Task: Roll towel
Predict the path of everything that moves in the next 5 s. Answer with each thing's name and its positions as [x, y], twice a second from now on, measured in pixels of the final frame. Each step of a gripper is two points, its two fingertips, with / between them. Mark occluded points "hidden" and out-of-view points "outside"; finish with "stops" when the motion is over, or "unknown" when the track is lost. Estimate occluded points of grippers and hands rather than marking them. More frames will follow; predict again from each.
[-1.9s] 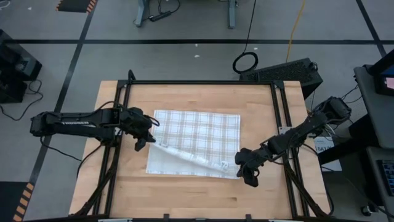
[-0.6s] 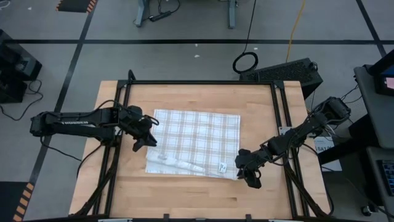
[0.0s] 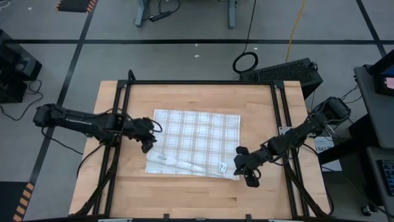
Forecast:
robot's left gripper: [155, 138]/[157, 141] [152, 143]/[154, 147] [151, 158]/[152, 161] [156, 164]/[156, 167] [153, 168]/[154, 172] [150, 168]/[151, 172] [147, 170]/[148, 174] [153, 172]/[153, 177] [173, 162]/[173, 166] [179, 159]/[179, 164] [191, 141]/[191, 145]
robot's right gripper: [234, 175]/[234, 175] [232, 173]/[232, 173] [232, 173]/[232, 173] [232, 172]/[232, 172] [230, 169]/[230, 169] [223, 160]/[223, 160] [215, 164]/[215, 164] [216, 165]/[216, 165] [213, 158]/[213, 158] [207, 140]/[207, 140] [205, 130]/[205, 130]

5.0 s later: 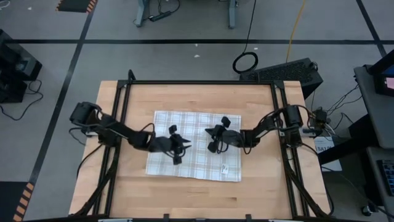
white plaid towel: [195, 146] [196, 142] [195, 142] [194, 141] [192, 141] [192, 141] [192, 141] [192, 138] stops
robot's left gripper: [191, 141]/[191, 145] [185, 135]/[186, 139] [185, 134]/[185, 138] [173, 129]/[175, 132] [177, 111]/[179, 114] [181, 130]/[182, 134] [172, 151]/[173, 154] [169, 140]/[171, 143] [171, 121]/[173, 125] [175, 129]/[176, 132] [175, 150]/[175, 154]
robot's right gripper: [205, 130]/[205, 130] [208, 128]/[208, 128] [205, 125]/[205, 125] [208, 145]/[208, 145] [204, 153]/[204, 152] [207, 146]/[207, 146] [229, 139]/[229, 139] [233, 144]/[233, 144] [226, 160]/[226, 160] [223, 159]/[223, 159] [229, 154]/[229, 154]

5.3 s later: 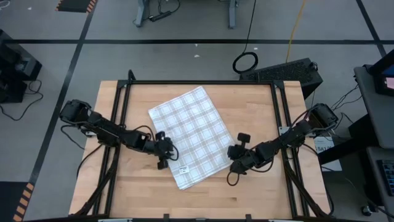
robot's left gripper: [173, 151]/[174, 155] [177, 151]/[177, 155] [181, 155]/[181, 159] [181, 173]/[180, 177] [177, 174]/[174, 186] [181, 184]/[177, 195] [183, 184]/[180, 192] [185, 184]/[183, 188] [192, 177]/[192, 177] [195, 171]/[195, 171] [193, 174]/[193, 174]
robot's right gripper: [228, 150]/[228, 149] [227, 150]/[227, 150] [220, 154]/[220, 154] [218, 155]/[218, 155] [214, 154]/[214, 154] [211, 159]/[211, 159] [208, 161]/[208, 161] [208, 161]/[208, 161] [206, 166]/[206, 166] [199, 176]/[200, 169] [194, 175]/[195, 169]

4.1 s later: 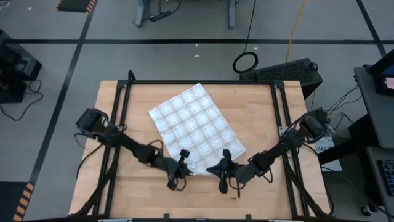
robot's left gripper: [194, 174]/[194, 174] [194, 172]/[194, 173] [193, 175]/[193, 175] [195, 172]/[194, 175] [190, 168]/[188, 179] [181, 168]/[182, 179] [184, 169]/[185, 179] [185, 165]/[186, 175] [187, 167]/[187, 170] [188, 170]/[188, 170] [189, 171]/[189, 172]
robot's right gripper: [206, 170]/[206, 170] [197, 175]/[198, 167] [194, 174]/[194, 170] [193, 173]/[193, 173] [193, 173]/[193, 173] [192, 171]/[192, 171] [191, 171]/[191, 171] [191, 172]/[191, 171] [191, 172]/[191, 172] [191, 173]/[191, 173] [190, 176]/[191, 172]

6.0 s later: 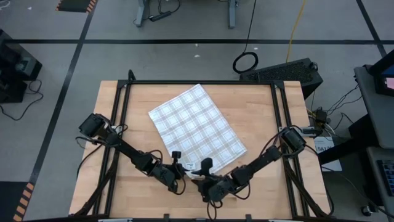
white plaid towel: [196, 132] [196, 132] [198, 133] [201, 142] [208, 146] [211, 146] [211, 146] [212, 146] [213, 147] [212, 151] [212, 157]
robot's left gripper: [190, 171]/[190, 172] [190, 171]/[190, 172] [190, 173]/[189, 179] [176, 163]/[176, 173] [162, 148]/[163, 157] [160, 153]/[157, 161] [162, 154]/[159, 160] [164, 154]/[161, 161] [163, 155]/[163, 155] [160, 173]/[160, 173] [164, 173]/[164, 173]
robot's right gripper: [191, 180]/[191, 173] [189, 175]/[189, 175] [195, 180]/[195, 180] [207, 193]/[207, 193] [225, 190]/[225, 190] [237, 183]/[237, 183] [238, 184]/[238, 184] stops

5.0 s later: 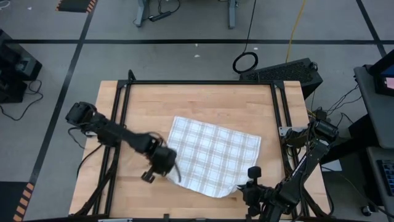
robot's left gripper: [164, 173]/[164, 173] [172, 159]/[170, 161] [164, 166]/[161, 172] [161, 175]/[161, 175] [162, 165]/[162, 166] [166, 164]/[166, 165] [164, 155]/[164, 156] [174, 156]/[174, 157] [175, 157]/[175, 158] [179, 161]/[179, 162] [165, 173]/[165, 174]
robot's right gripper: [237, 186]/[237, 186] [236, 189]/[236, 189] [236, 188]/[236, 188] [235, 186]/[235, 186] [235, 182]/[235, 182] [233, 183]/[233, 183] [235, 177]/[235, 177] [230, 180]/[230, 180] [237, 172]/[237, 172] [247, 174]/[247, 174] [248, 183]/[248, 183]

